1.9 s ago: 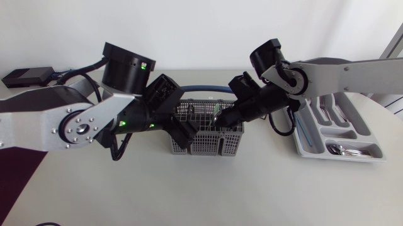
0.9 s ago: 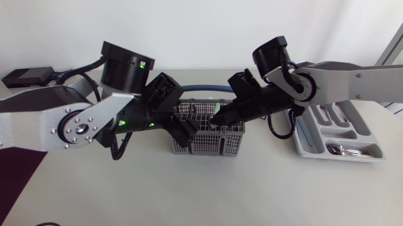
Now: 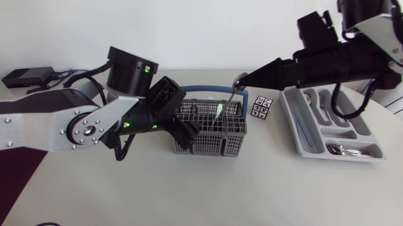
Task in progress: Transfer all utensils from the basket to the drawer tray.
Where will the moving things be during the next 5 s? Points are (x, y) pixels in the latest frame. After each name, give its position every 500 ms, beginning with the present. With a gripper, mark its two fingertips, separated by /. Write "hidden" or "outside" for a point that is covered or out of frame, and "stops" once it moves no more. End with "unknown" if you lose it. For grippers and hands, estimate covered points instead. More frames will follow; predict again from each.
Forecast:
metal spoon: (231, 97) (307, 101) (367, 124) (353, 146) (349, 150) stops
light green plastic spoon: (215, 119) (215, 119) (215, 119) (215, 119) (215, 119) (215, 119) (215, 119) (215, 119) (214, 118) (212, 113) (209, 107)
robot's left gripper: (182, 104)/(203, 127) (191, 100)/(211, 123) (195, 99)/(216, 122) (198, 97)/(219, 119) (202, 96)/(222, 116) (206, 94)/(222, 107) (208, 99)/(223, 110) (212, 101)/(223, 109) (219, 105)/(222, 107) (218, 95)/(219, 96) (214, 93)/(215, 93)
robot's right gripper: (238, 83)/(238, 83) (316, 90)/(316, 90) (367, 119)/(367, 119) (358, 141)/(359, 141) (342, 151)/(357, 145) (340, 143)/(363, 135) (338, 144)/(362, 136) (337, 145)/(361, 137) (337, 144)/(361, 135) (338, 142)/(362, 132) (335, 142)/(360, 132)

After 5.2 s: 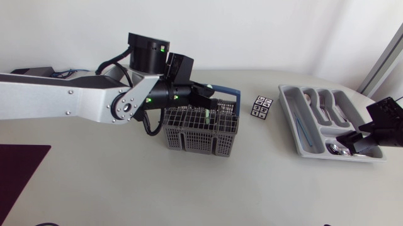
light green plastic spoon: (208, 104) (205, 94) (207, 110) (218, 117) (218, 121) (219, 126) (249, 126) (319, 126) (354, 136) (354, 143) (354, 149)
robot's left gripper: (215, 90)/(216, 90) (213, 78)/(214, 79) (215, 94)/(216, 95) (227, 99)/(228, 99) (227, 99)/(227, 99) (223, 96)/(228, 99) (192, 51)/(213, 54) (161, 66)/(183, 74) (149, 78)/(171, 87) (136, 88)/(157, 97) (136, 96)/(156, 105)
robot's right gripper: (334, 141)/(358, 130) (326, 139)/(350, 125) (279, 134)/(295, 114) (225, 131)/(237, 110) (212, 120)/(217, 112) (210, 120)/(210, 120) (241, 131)/(241, 131) (322, 125)/(322, 125) (356, 138)/(356, 138) (352, 153)/(362, 141) (284, 132)/(292, 118)

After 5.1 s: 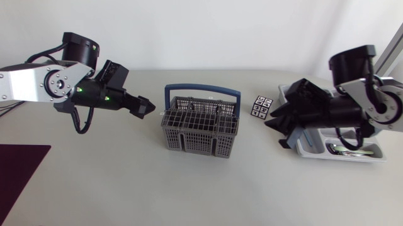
gray cutlery basket with blue handle: (201, 122) (201, 122) (199, 122) (198, 121) (196, 120) (194, 119) (191, 118) stops
robot's left gripper: (136, 99)/(156, 108) (133, 107)/(153, 116) (140, 118)/(158, 127) (155, 117)/(164, 122) (154, 121)/(160, 124) (147, 120)/(152, 123) (145, 119)/(154, 124) (130, 107)/(146, 114) (127, 109)/(143, 117) (97, 93)/(122, 106) (66, 94)/(98, 106)
robot's right gripper: (266, 126)/(272, 117) (227, 127)/(228, 126) (248, 112)/(249, 111) (245, 127)/(246, 127) (229, 121)/(230, 120) (222, 118)/(222, 118) (227, 124)/(233, 120) (232, 129)/(246, 117) (227, 132)/(241, 119) (262, 122)/(286, 105) (308, 116)/(342, 102)

